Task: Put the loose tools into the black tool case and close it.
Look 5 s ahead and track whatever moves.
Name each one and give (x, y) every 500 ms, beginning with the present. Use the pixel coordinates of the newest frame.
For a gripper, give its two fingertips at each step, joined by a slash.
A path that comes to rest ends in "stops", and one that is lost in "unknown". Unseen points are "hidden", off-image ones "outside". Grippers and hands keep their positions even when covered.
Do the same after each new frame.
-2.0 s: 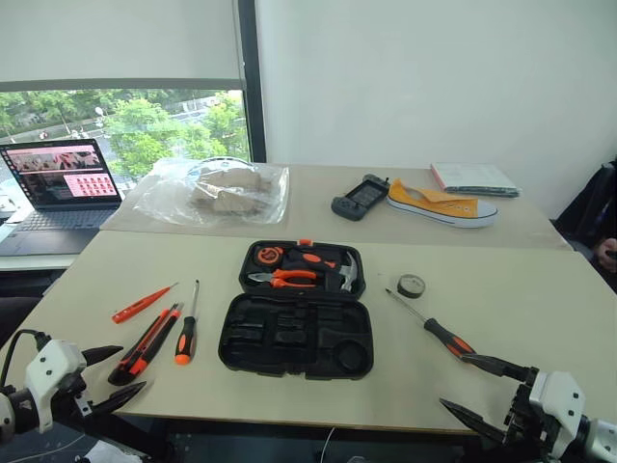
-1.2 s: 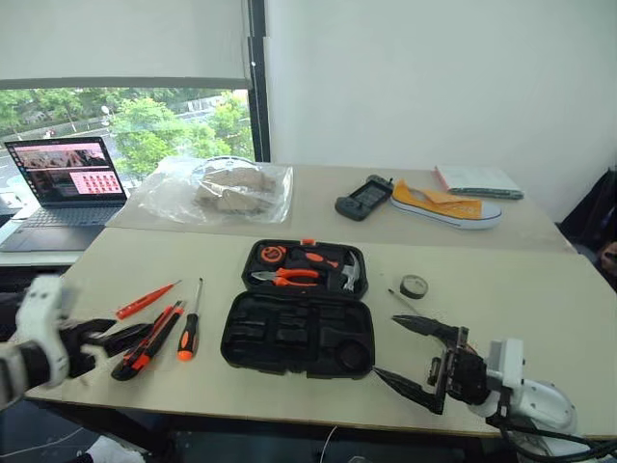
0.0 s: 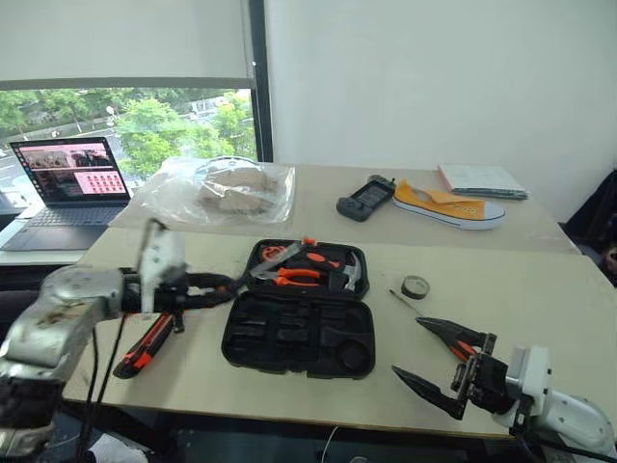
black and orange screwdriver: (246, 278) (271, 299) (283, 300) (288, 302) (291, 303) (294, 305) (294, 305) (294, 305) (293, 305) stops
black and orange screwdriver: (440, 330) (441, 329) (445, 330) (446, 331) (448, 332) (449, 334) (449, 334) (450, 333) (405, 325) (345, 311) (328, 314)
left gripper: (234, 282)/(236, 293) (256, 295)/(253, 309) (268, 294)/(265, 307) (276, 297)/(274, 308) (283, 300)/(281, 308) (288, 303)/(286, 308) (213, 290)/(218, 332) (219, 311)/(221, 355) (223, 313)/(227, 358) stops
right gripper: (415, 318)/(391, 366) (421, 323)/(394, 368) (421, 324)/(392, 369) (422, 327)/(393, 370) (424, 327)/(394, 370) (428, 326)/(396, 367) (510, 381)/(470, 409) (482, 328)/(453, 351) (428, 325)/(411, 345) (369, 311)/(364, 328) (348, 310)/(345, 325)

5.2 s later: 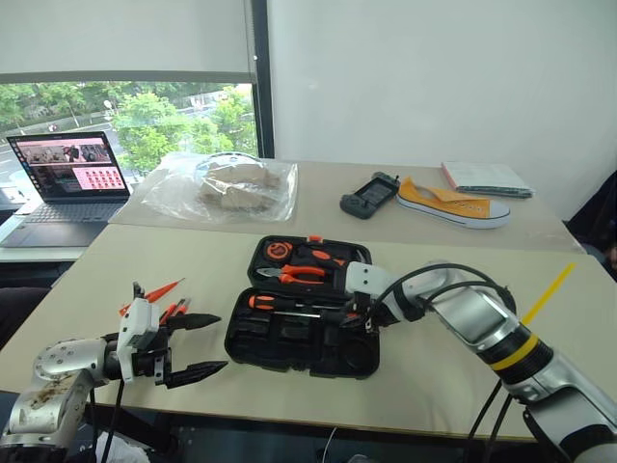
orange voltage tester pen: (148, 299) (147, 299) (146, 300) (145, 302) (149, 299) (152, 297) (146, 301) (163, 302) (238, 312) (283, 318) (283, 318)
left gripper: (222, 318)/(228, 363) (220, 317)/(228, 360) (218, 316)/(228, 358) (198, 319)/(212, 358) (107, 332)/(140, 352) (84, 323)/(119, 332) (136, 286)/(156, 296) (164, 294)/(173, 302) (231, 302)/(233, 315) (273, 307)/(271, 324) (279, 307)/(274, 328)
right gripper: (343, 311)/(340, 325) (333, 310)/(329, 321) (322, 309)/(318, 316) (319, 305)/(316, 314) (345, 292)/(338, 318) (386, 295)/(370, 337) (388, 283)/(368, 327) (396, 283)/(373, 326) (405, 293)/(382, 336) (410, 299)/(387, 342) (408, 301)/(385, 345)

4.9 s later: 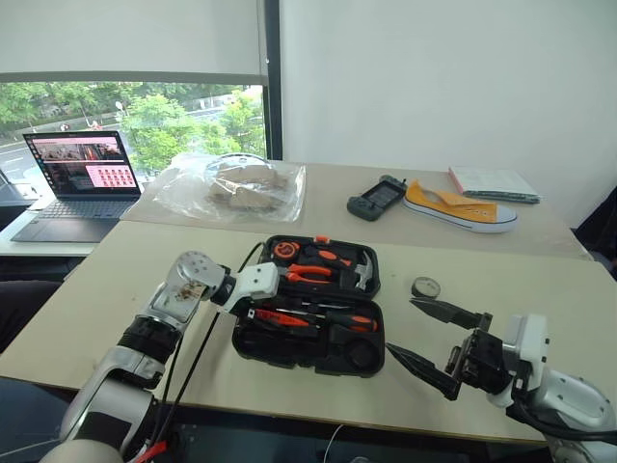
orange and black utility knife: hidden (161, 336) hidden hidden hidden hidden (165, 330) (214, 314) (284, 339) (291, 341) (294, 347)
left gripper: (279, 309)/(275, 327) (280, 302)/(273, 330) (284, 313)/(282, 318) (285, 316)/(283, 321) (239, 317)/(246, 324) (192, 318)/(209, 327) (165, 314)/(187, 326) (223, 299)/(232, 317) (286, 329)/(281, 348) (292, 332)/(286, 353) (299, 326)/(292, 353)
right gripper: (409, 300)/(386, 343) (406, 304)/(384, 349) (405, 304)/(383, 349) (404, 305)/(382, 349) (395, 307)/(375, 354) (385, 310)/(367, 359) (379, 312)/(362, 362) (383, 313)/(365, 362) (389, 318)/(369, 366) stops

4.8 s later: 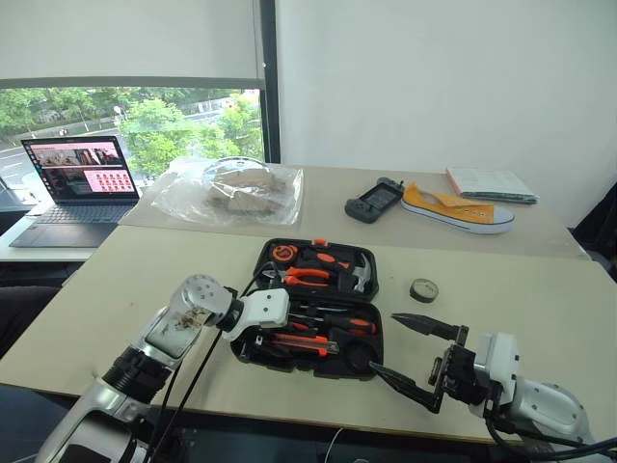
orange and black utility knife: (291, 342) (298, 354) stops
roll of black tape: (423, 290) (426, 291) (424, 290) (421, 290) (424, 290) (421, 289) (424, 288) (414, 285) (370, 320) (365, 351) (367, 358)
left gripper: (292, 333)/(286, 355) (311, 316)/(302, 350) (312, 322)/(305, 346) (308, 337)/(304, 350) (301, 344)/(298, 351) (252, 296)/(257, 329) (252, 282)/(259, 322) (259, 287)/(261, 329) (255, 300)/(258, 346) (254, 302)/(258, 346) (227, 285)/(238, 318)
right gripper: (390, 315)/(369, 363) (390, 313)/(369, 360) (391, 314)/(369, 360) (392, 316)/(370, 361) (413, 320)/(390, 364) (471, 309)/(441, 345) (431, 287)/(417, 309) (409, 281)/(403, 293) (371, 325)/(362, 338) (367, 354)/(360, 368) (370, 314)/(370, 340)

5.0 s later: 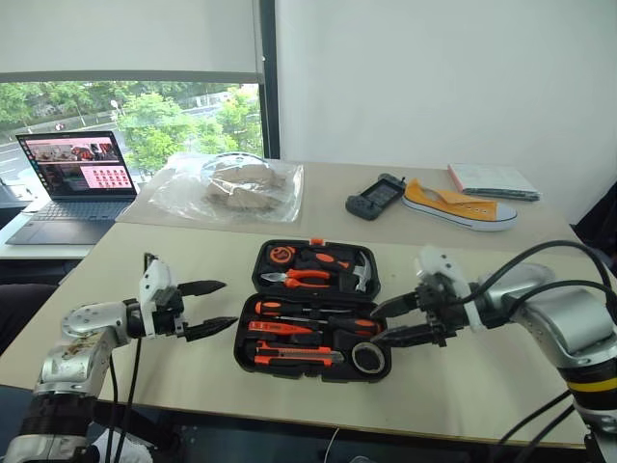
black tool case: (314, 312) (309, 312) (308, 326) (307, 330) (310, 332) (309, 329) (316, 297) (320, 320) (322, 343) (320, 339) (317, 326)
black and orange screwdriver: (295, 310) (290, 310) (290, 322) (288, 326) (291, 327) (290, 325) (296, 307) hidden hidden hidden hidden
black and orange screwdriver: (335, 323) (331, 323) (330, 340) (329, 342) (333, 344) (330, 340) (336, 319) hidden hidden hidden hidden
orange voltage tester pen: (281, 328) (277, 329) (275, 343) (273, 347) (275, 348) (275, 346) (284, 328) hidden hidden hidden hidden
orange and black utility knife: (298, 356) (293, 356) (290, 374) (288, 378) (291, 380) (291, 376) (301, 354) hidden hidden hidden hidden
roll of black tape: (367, 358) (363, 357) (364, 378) (363, 382) (367, 384) (365, 379) (371, 353) hidden hidden hidden hidden
left gripper: (227, 285)/(238, 318) (234, 283)/(242, 289) (247, 301)/(250, 311) (219, 294)/(240, 311) (252, 290)/(258, 297) (255, 285)/(257, 290) (247, 266)/(252, 271) (228, 285)/(235, 299) (224, 295)/(230, 311) (261, 297)/(259, 304) (262, 304)/(260, 308)
right gripper: (370, 314)/(370, 340) (374, 297)/(373, 301) (373, 317)/(372, 323) (399, 308)/(386, 321) (374, 299)/(370, 307) (370, 292)/(368, 298) (379, 268)/(378, 273) (406, 298)/(402, 312) (419, 346)/(416, 359) (372, 376)/(370, 380) (374, 340)/(373, 343)

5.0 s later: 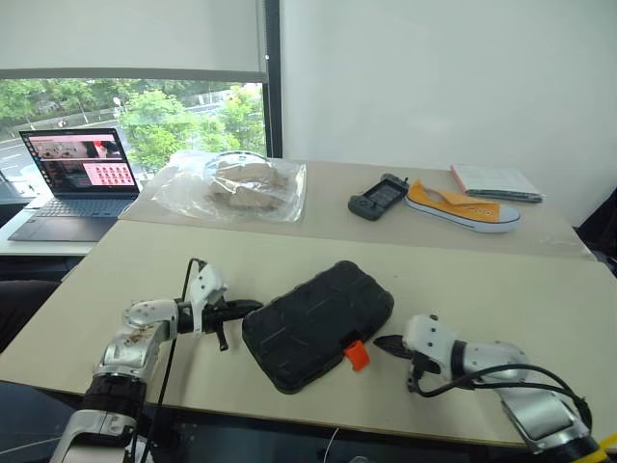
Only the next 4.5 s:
left gripper: (262, 304)/(260, 308) (304, 287)/(305, 290) (314, 291)/(315, 295) (313, 295)/(314, 299) (315, 296)/(315, 300) (316, 297)/(316, 301) (318, 298)/(318, 302) (321, 299)/(321, 303) (318, 299)/(318, 302) (300, 294)/(302, 303)
right gripper: (374, 340)/(373, 343) (373, 369)/(373, 372) (362, 350)/(360, 355) (354, 348)/(353, 353) (349, 352)/(348, 356) (343, 356)/(342, 360) (345, 353)/(344, 357) (348, 352)/(347, 356) (349, 352)/(348, 356) (369, 350)/(362, 360)

